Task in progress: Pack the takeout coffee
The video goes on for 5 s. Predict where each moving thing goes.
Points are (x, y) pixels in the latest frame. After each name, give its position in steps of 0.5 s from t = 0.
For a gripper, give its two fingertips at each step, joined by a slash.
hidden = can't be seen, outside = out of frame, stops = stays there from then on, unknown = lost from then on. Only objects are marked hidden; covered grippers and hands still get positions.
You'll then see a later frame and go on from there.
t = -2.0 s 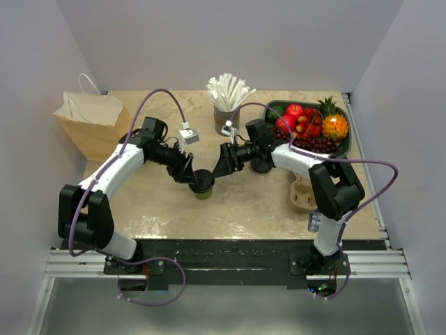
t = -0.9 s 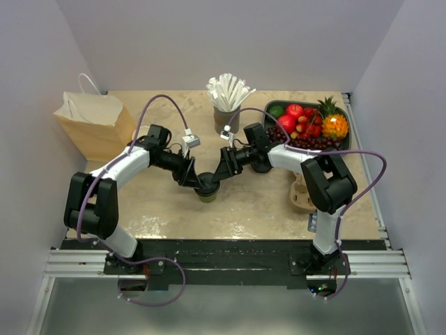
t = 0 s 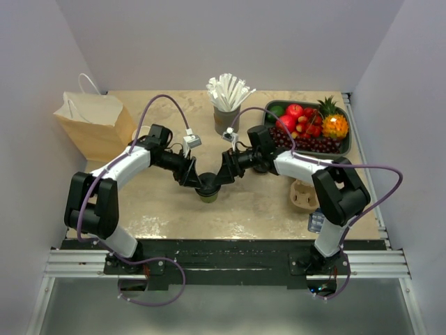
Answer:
robot's left gripper: (199, 180)/(203, 187) (199, 179)/(203, 186) (199, 180)/(203, 186) (199, 180)/(203, 186) (200, 179)/(203, 186) (200, 179)/(204, 186) (200, 179)/(204, 186) (200, 178)/(204, 185) (202, 178)/(206, 183) (202, 174)/(206, 181) (198, 166)/(205, 176)
robot's right gripper: (213, 184)/(219, 179) (216, 189)/(220, 186) (216, 189)/(220, 186) (217, 189)/(222, 188) (217, 188)/(223, 184) (219, 191)/(224, 186) (218, 191)/(224, 189) (220, 190)/(227, 194) (223, 190)/(232, 196) (225, 185)/(235, 183) (235, 179)/(246, 169)

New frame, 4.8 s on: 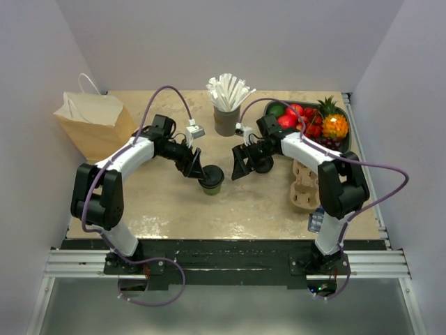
green coffee cup with black lid: (211, 179) (211, 179) (209, 179) (195, 167) (192, 164) stops
robot's left gripper: (199, 168)/(206, 177) (196, 159)/(203, 170) (171, 139)/(183, 148) (149, 135)/(165, 141) (134, 118)/(154, 124) (109, 70)/(133, 78) (142, 78)/(159, 85) (140, 76)/(158, 81) (139, 79)/(157, 84) stops
robot's right gripper: (232, 179)/(243, 173) (231, 184)/(239, 170) (219, 191)/(226, 174) (205, 184)/(211, 170) (210, 183)/(218, 166) (242, 146)/(254, 134) (288, 147)/(299, 138) (303, 175)/(317, 172) (300, 173)/(312, 172) stops

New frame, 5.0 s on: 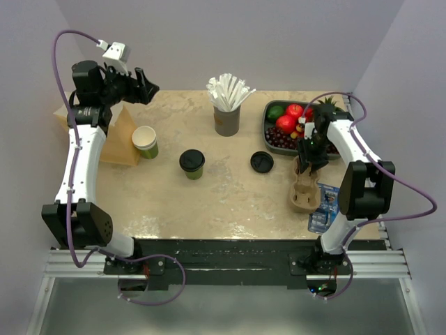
cardboard cup carrier: (305, 183) (305, 183) (305, 183) (305, 183) (305, 183) (305, 183) (305, 183) (305, 180) (304, 173) (286, 177) (263, 192)
robot's left gripper: (139, 82)/(158, 87) (140, 83)/(158, 88) (140, 85)/(158, 90) (141, 87)/(159, 92) (140, 87)/(158, 93) (139, 89)/(158, 95) (139, 89)/(158, 95) (140, 89)/(159, 95) (137, 80)/(156, 88) (78, 58)/(108, 67) (28, 66)/(61, 77)
robot's right gripper: (301, 172)/(311, 171) (302, 172)/(312, 171) (301, 175)/(311, 174) (298, 173)/(308, 166) (305, 182)/(304, 164) (307, 187)/(304, 171) (307, 186)/(305, 175) (307, 184)/(306, 176) (306, 169)/(306, 160) (263, 167)/(263, 159) (258, 195)/(258, 188)

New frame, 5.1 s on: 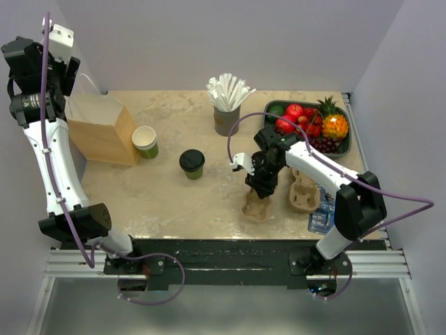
brown paper bag: (98, 128) (98, 128) (98, 128) (98, 129) (99, 129) (101, 131) (102, 146) (102, 165) (109, 163) (118, 168) (117, 172)
stack of green paper cups: (146, 142) (146, 142) (146, 142) (146, 142) (146, 142) (146, 142) (156, 148) (168, 153) (171, 152) (171, 147) (171, 146)
robot's left gripper: (25, 65)/(59, 76) (5, 58)/(39, 72) outside/(33, 70) (22, 63)/(44, 87) (77, 90)/(83, 106) (77, 97)/(78, 97) (77, 116)/(77, 116) (71, 135)/(71, 135) (73, 138)/(73, 138) (83, 147)/(83, 147) (95, 157)/(95, 157)
robot's right gripper: (260, 197)/(261, 189) (260, 202)/(264, 195) (257, 198)/(267, 187) (252, 195)/(262, 182) (251, 196)/(261, 182) (249, 191)/(258, 177) (233, 165)/(241, 149) (213, 151)/(220, 137) (202, 155)/(209, 142) (185, 143)/(195, 135) (194, 137)/(202, 124)

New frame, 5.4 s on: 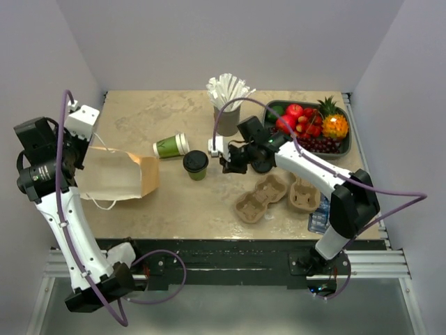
green coffee cup with black lid: (196, 165) (195, 162) (194, 157) (194, 144) (197, 135) (197, 135) (197, 135) hidden hidden hidden hidden
brown paper bag: (115, 174) (110, 156) (104, 156) (101, 153) (105, 156) (153, 179) (158, 182) (157, 181) (147, 178) (145, 186) (150, 185)
stack of green paper cups: (171, 147) (171, 149) (169, 150) (166, 142) (160, 131) (155, 123) (153, 121) (153, 122) (158, 127) (162, 133) hidden
robot's left gripper: (78, 149)/(78, 149) (64, 134)/(64, 134) (56, 136)/(56, 136) (55, 136)/(55, 136) (61, 132)/(61, 132) (112, 155)/(112, 155) (128, 149)/(128, 149) (126, 149)/(126, 149) (120, 148)/(125, 150) (117, 152)/(129, 162) (123, 158)/(125, 160)
robot's right gripper: (223, 172)/(223, 172) (205, 192)/(205, 192) (197, 180)/(197, 180) (189, 162)/(189, 162) (192, 158)/(192, 158) (201, 161)/(202, 148) (166, 158)/(171, 136) (150, 174)/(155, 148) (157, 162)/(157, 159) (155, 165)/(155, 165) (155, 164)/(155, 164)

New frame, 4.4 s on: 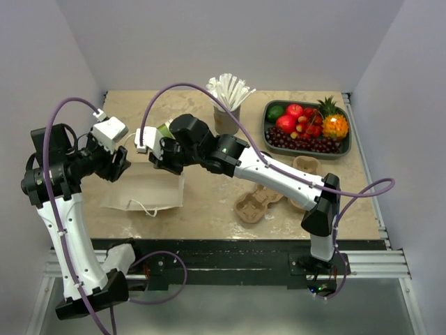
brown paper bag: (144, 186) (149, 185) (154, 185) (159, 184) (158, 178) (156, 171) (155, 164) stops
cardboard cup carrier: (261, 199) (261, 199) (261, 199) (261, 199) (261, 199) (261, 199) (261, 199) (261, 199) (261, 199) (262, 200) (245, 172)
robot's left gripper: (117, 151)/(130, 162) (122, 157)/(125, 160) (129, 162)/(130, 164) (133, 164)/(133, 164) (128, 156)/(128, 156) (125, 146)/(125, 146) (127, 153)/(127, 153) (126, 155)/(126, 155) stops
robot's right gripper: (155, 165)/(155, 165) (155, 164)/(155, 164) (156, 164)/(156, 164) (163, 164)/(167, 143) (235, 165)/(242, 150) (258, 186)/(261, 173) (264, 193)/(256, 181) (265, 201)/(254, 192) (264, 203)/(255, 195) (263, 203)/(257, 198) (247, 177)/(243, 168)

